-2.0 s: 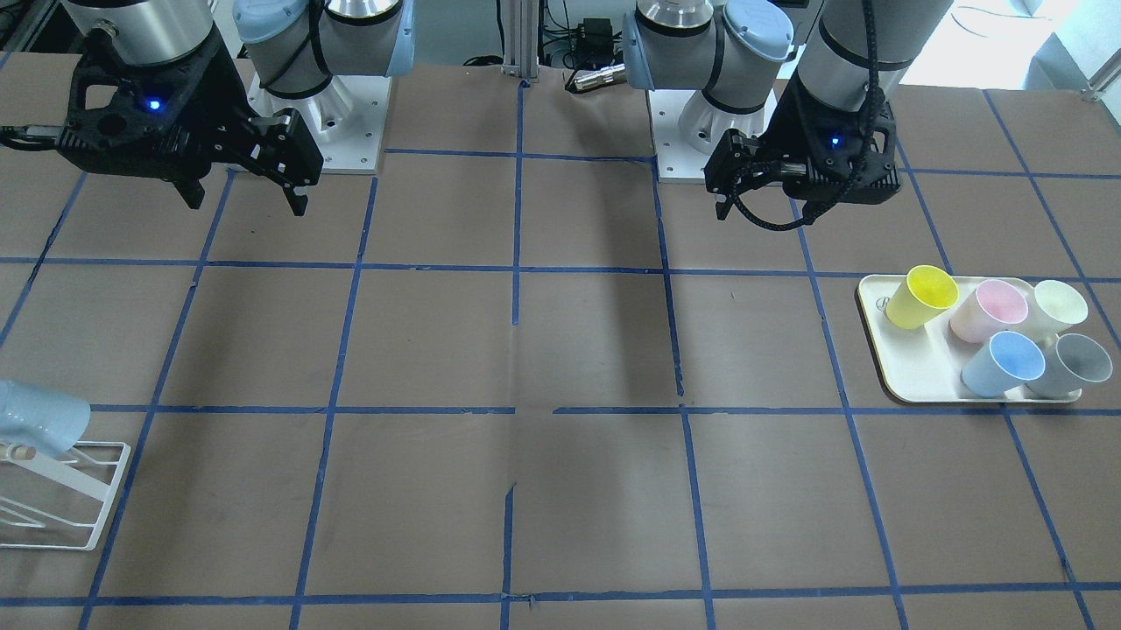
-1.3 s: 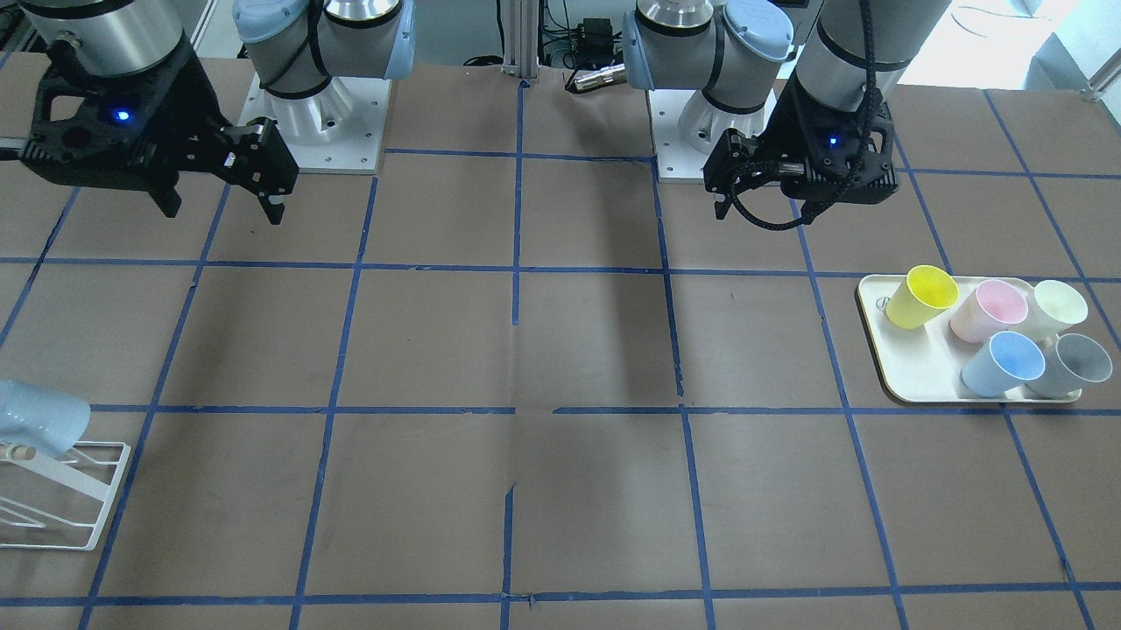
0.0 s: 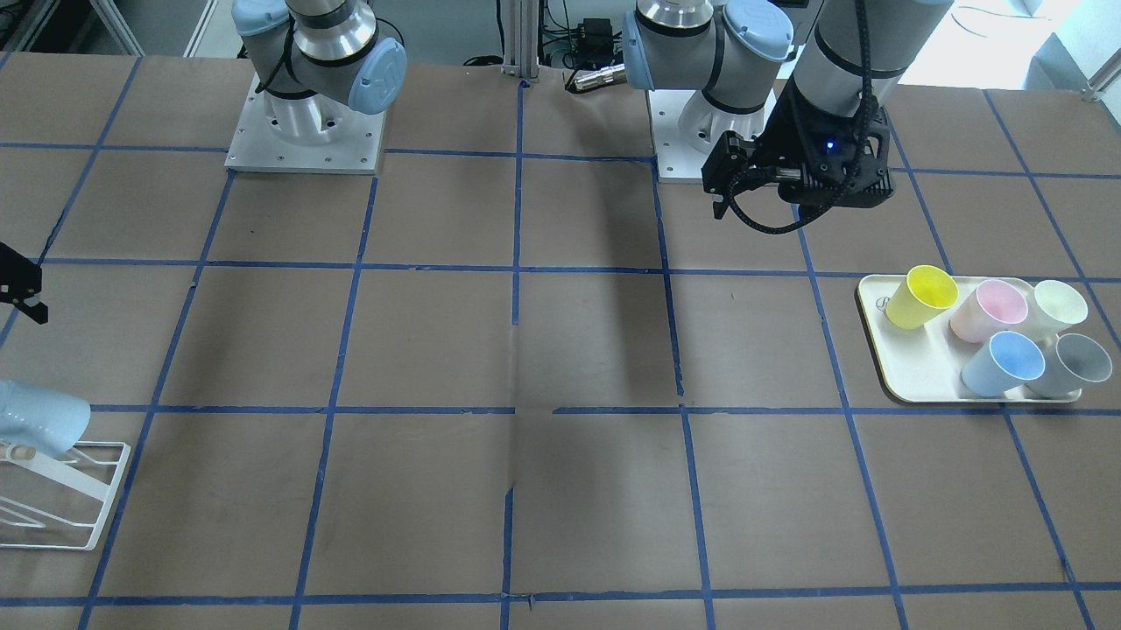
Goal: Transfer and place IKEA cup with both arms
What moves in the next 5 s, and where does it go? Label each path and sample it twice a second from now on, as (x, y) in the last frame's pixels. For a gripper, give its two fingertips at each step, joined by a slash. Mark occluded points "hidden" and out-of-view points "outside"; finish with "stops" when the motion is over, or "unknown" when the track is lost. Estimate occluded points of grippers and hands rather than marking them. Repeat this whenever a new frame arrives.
light blue cup: (39, 416) (39, 416) (39, 416) (39, 416) (39, 416) (40, 417) (41, 418) (35, 416) (31, 373) (28, 329) (56, 284)
robot's left gripper: (798, 219)/(720, 214) (797, 219)/(720, 214) (799, 219)/(721, 214) (789, 219)/(711, 213) (783, 222)/(706, 216) (770, 229)/(695, 220) (757, 239)/(683, 228) (668, 229)/(605, 205) (625, 225)/(589, 196) (588, 212)/(582, 179) (545, 185)/(542, 135)
robot's right gripper: (42, 318)/outside (37, 360)/outside (36, 376)/outside (44, 380)/outside (52, 385)/outside (55, 389)/outside (53, 396)/outside (46, 394)/outside (26, 374)/outside outside (54, 253)/outside

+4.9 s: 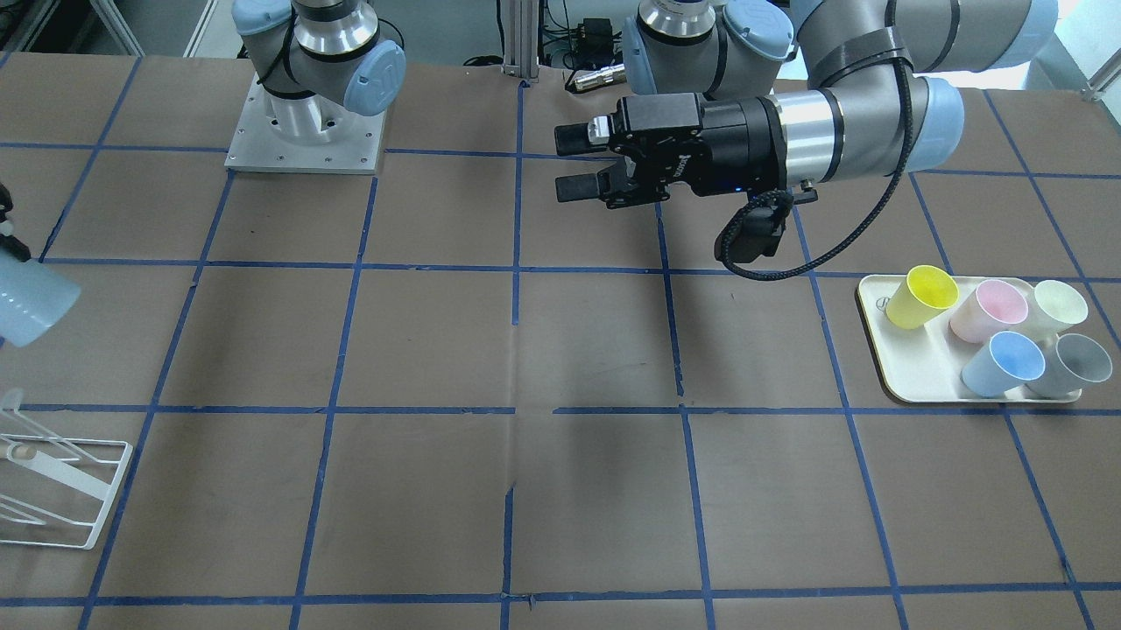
light blue cup: (25, 294) (180, 244) (297, 188) (389, 128) (448, 90) (448, 92) (448, 90) (447, 84) (448, 86) (450, 91) (464, 98)
robot's left gripper: (554, 190)/(554, 145) (525, 178)/(520, 121) (505, 148)/(508, 79) (502, 148)/(506, 74) (481, 141)/(481, 71) (475, 113)/(473, 43) (456, 102)/(450, 34) (441, 83)/(436, 43) (438, 75)/(435, 43) (437, 66)/(434, 43) (440, 61)/(438, 45)
robot's right gripper: (26, 260)/outside (172, 210)/(126, 271) (342, 140)/(313, 211) (430, 73)/(408, 146) (442, 44)/(420, 117) (441, 50)/(420, 123) (441, 44)/(420, 117) (441, 37)/(418, 111) (437, 4)/(408, 104) outside/(395, 88) (363, 1)/(316, 101)

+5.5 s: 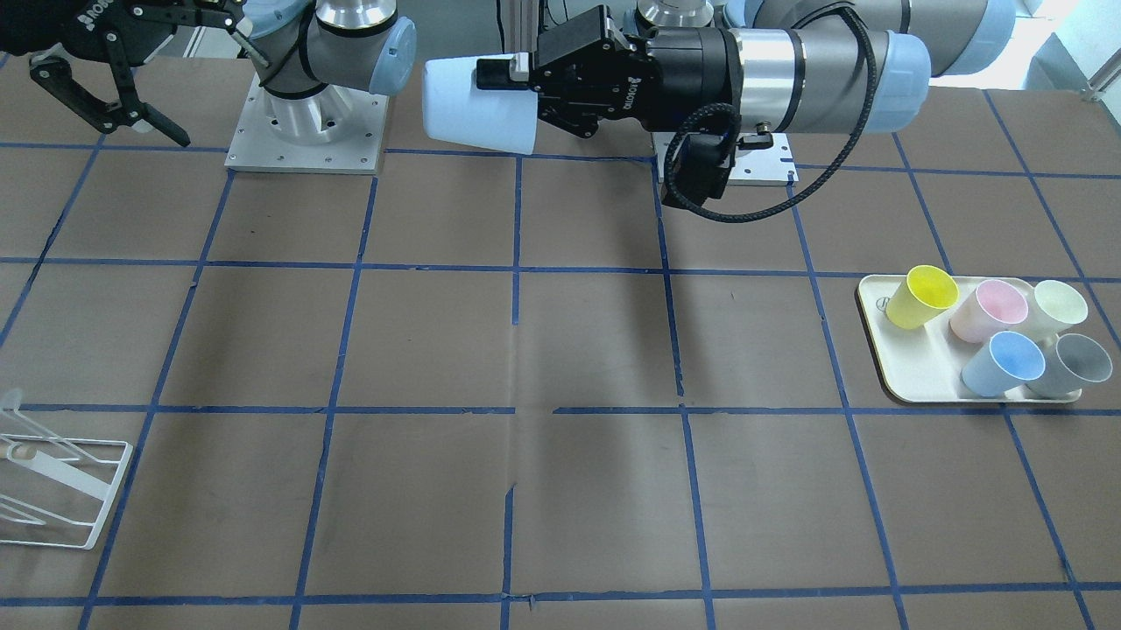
light blue cup: (482, 105) (555, 218) (662, 258) (773, 288) (863, 314) (915, 331) (946, 344) (946, 352) stops
robot's left gripper: (475, 82)/(475, 79) (543, 205)/(542, 203) (617, 302)/(615, 301) (725, 309)/(722, 309) (859, 297)/(856, 296) (915, 310)/(912, 310) (928, 339)/(925, 338) (943, 350)/(940, 349) (936, 354)/(934, 354) (940, 353)/(916, 347) (982, 338)/(919, 322)
robot's right gripper: (265, 67)/(193, 138) (210, 183)/(118, 203) (294, 266)/(203, 267) (304, 267)/(212, 260) (313, 270)/(220, 263) (309, 274)/(213, 267) (301, 259)/(204, 251) stops

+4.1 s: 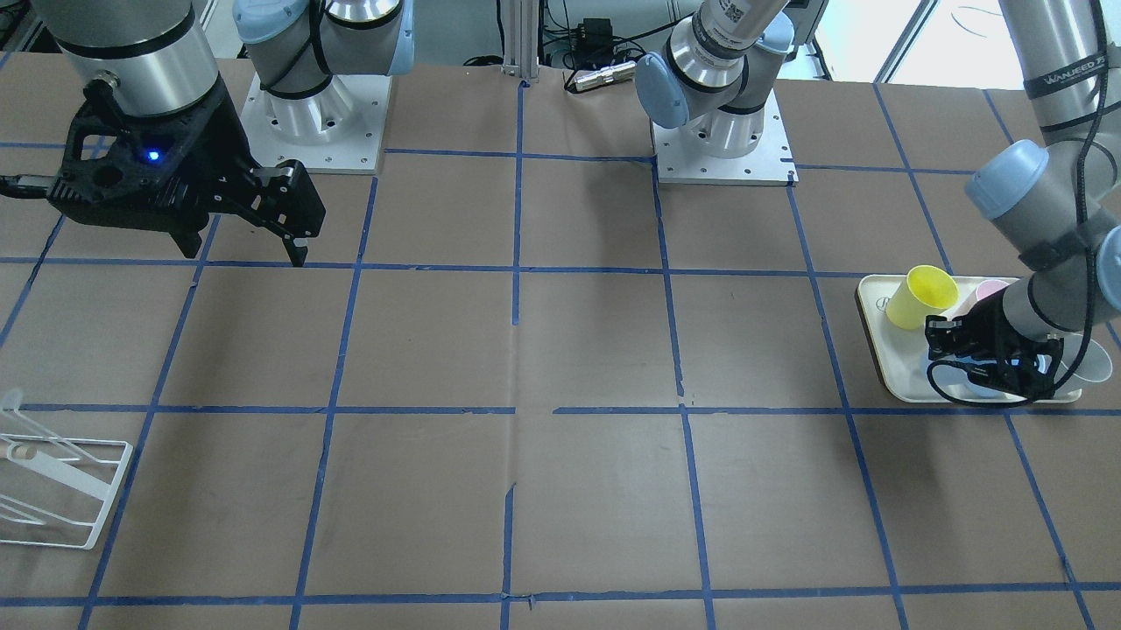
robot's left gripper: (935, 354)/(933, 354) (942, 352)/(913, 344) (987, 334)/(923, 319) (972, 304)/(894, 291) (852, 248)/(768, 237) (808, 217)/(727, 204) stops

